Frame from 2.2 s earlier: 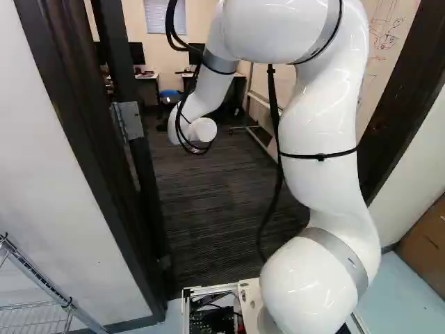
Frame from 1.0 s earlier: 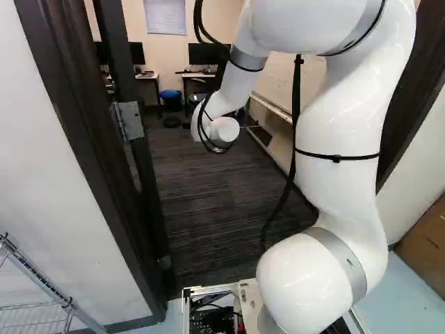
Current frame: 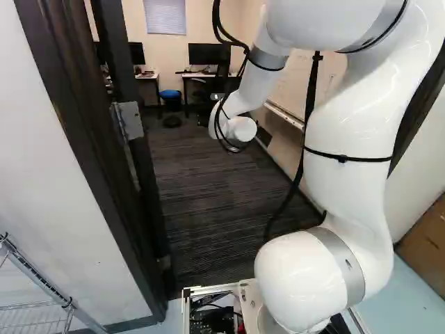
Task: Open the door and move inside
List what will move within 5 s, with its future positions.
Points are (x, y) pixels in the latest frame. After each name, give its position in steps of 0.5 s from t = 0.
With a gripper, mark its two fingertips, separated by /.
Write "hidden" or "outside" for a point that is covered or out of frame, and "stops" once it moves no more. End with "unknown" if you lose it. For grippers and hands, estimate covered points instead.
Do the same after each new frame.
robot's right gripper: (207, 122)/(231, 121) (215, 121)/(240, 121) (216, 121)/(240, 121) (217, 123)/(242, 123) (220, 127)/(246, 126) (225, 135)/(252, 134) (228, 144)/(257, 143) (230, 150)/(260, 149) stops

